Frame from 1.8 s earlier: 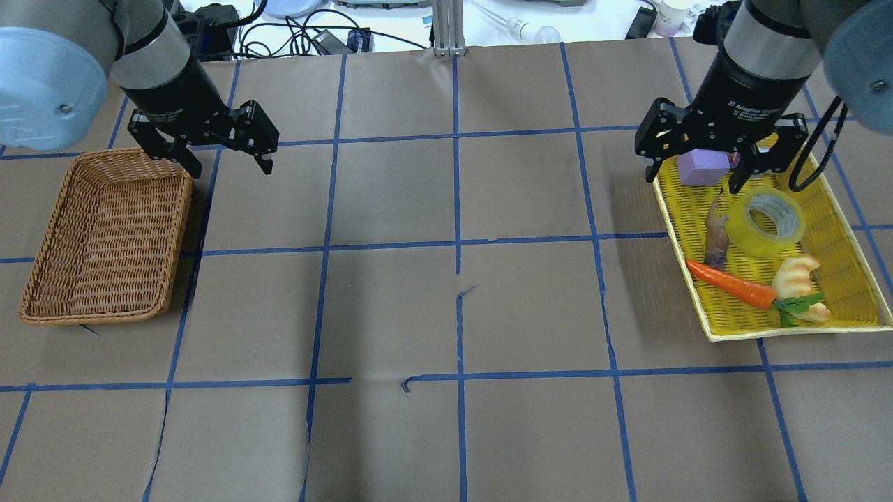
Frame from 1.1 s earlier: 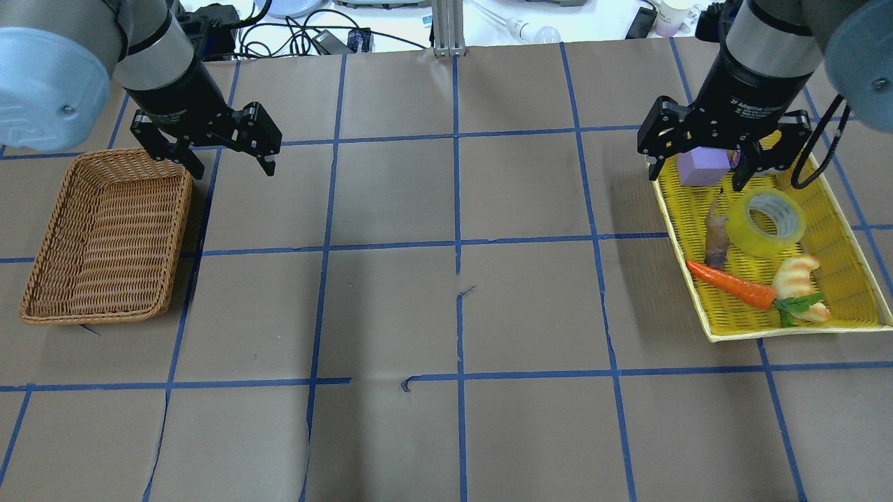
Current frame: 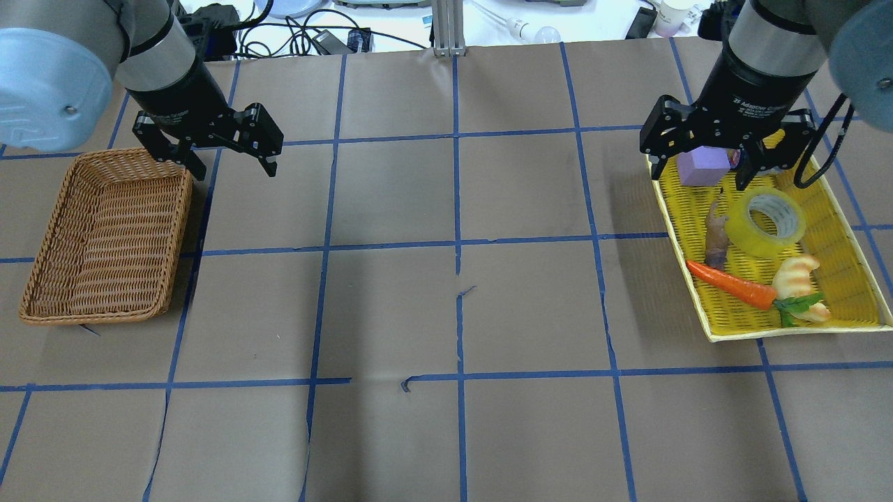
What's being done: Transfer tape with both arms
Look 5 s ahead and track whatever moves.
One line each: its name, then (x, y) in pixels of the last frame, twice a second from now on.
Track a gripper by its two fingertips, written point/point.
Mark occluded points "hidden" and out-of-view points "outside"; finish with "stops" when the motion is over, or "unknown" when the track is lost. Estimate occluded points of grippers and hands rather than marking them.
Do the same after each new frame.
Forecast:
robot's right gripper: (657, 174)/(734, 184) (658, 175)/(735, 185) (659, 175)/(736, 185) (707, 167)/(780, 178) (745, 181)/(807, 174) (776, 229)/(821, 208) (764, 245)/(802, 221) (739, 246)/(772, 222) (737, 250)/(763, 231) (743, 244)/(758, 233) (758, 231)/(767, 226)

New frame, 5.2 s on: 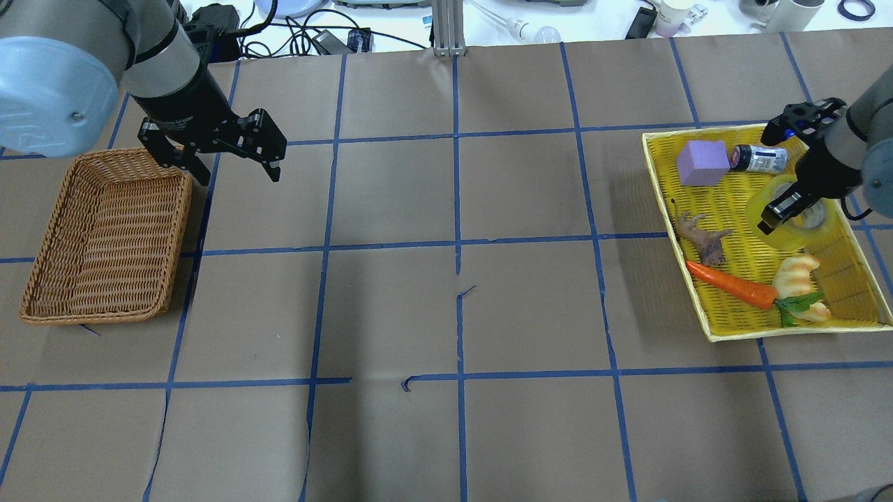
yellow tape roll: (788, 213) (730, 195) (611, 220) (498, 271) (447, 297) (429, 304) (424, 302) stops
robot's left gripper: (210, 181)/(275, 176) (210, 180)/(274, 176) (210, 180)/(274, 176) (211, 181)/(275, 176) (212, 181)/(276, 177) (213, 181)/(276, 176) (213, 181)/(276, 176) (216, 181)/(280, 175) (242, 186)/(306, 179) (326, 228)/(387, 217) (356, 289)/(411, 281)
robot's right gripper: (764, 227)/(773, 221) (706, 199)/(717, 195) (568, 218)/(581, 215) (464, 264)/(477, 263) (409, 296)/(422, 295) (397, 300)/(409, 299) (380, 297)/(406, 295) (380, 253)/(436, 253) (500, 202)/(558, 205) (612, 176)/(678, 179) (629, 178)/(698, 181)

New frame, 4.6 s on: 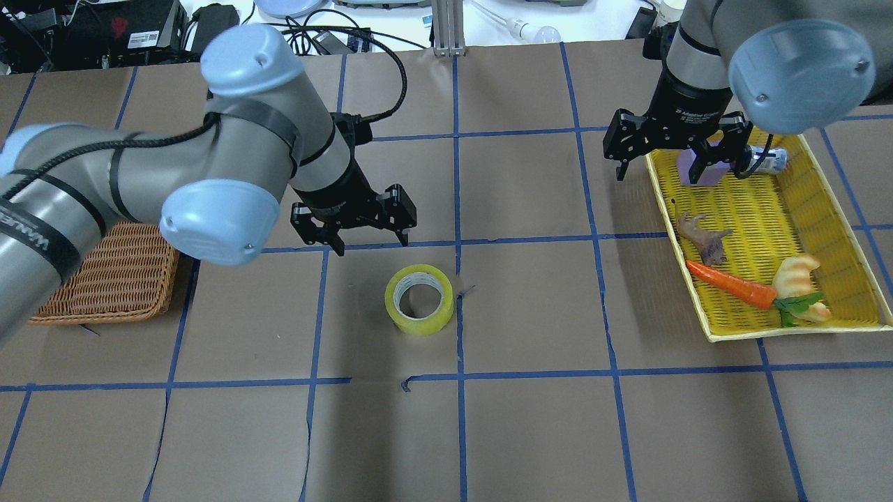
yellow tape roll: (420, 300) (420, 300) (418, 298) (413, 291) (409, 285) (364, 253) (232, 218) (139, 213) (102, 226) (129, 257) (128, 261)
robot's left gripper: (343, 248)/(401, 237) (357, 298)/(411, 290) (364, 299)/(415, 292) (367, 290)/(414, 285) (382, 295)/(396, 294) (340, 261)/(353, 260) (200, 212)/(213, 213) (87, 210)/(100, 212) (72, 222)/(84, 223) (110, 260)/(121, 262) (97, 260)/(109, 261)

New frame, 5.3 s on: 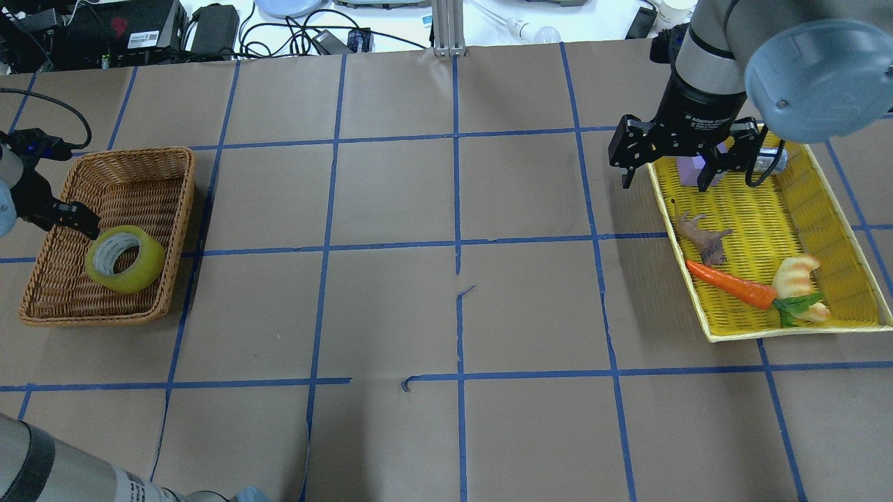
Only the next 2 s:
robot's left gripper: (57, 229)/(95, 235) (48, 169)/(102, 178) (106, 163)/(162, 161) (163, 181)/(226, 173) (197, 199)/(264, 191)

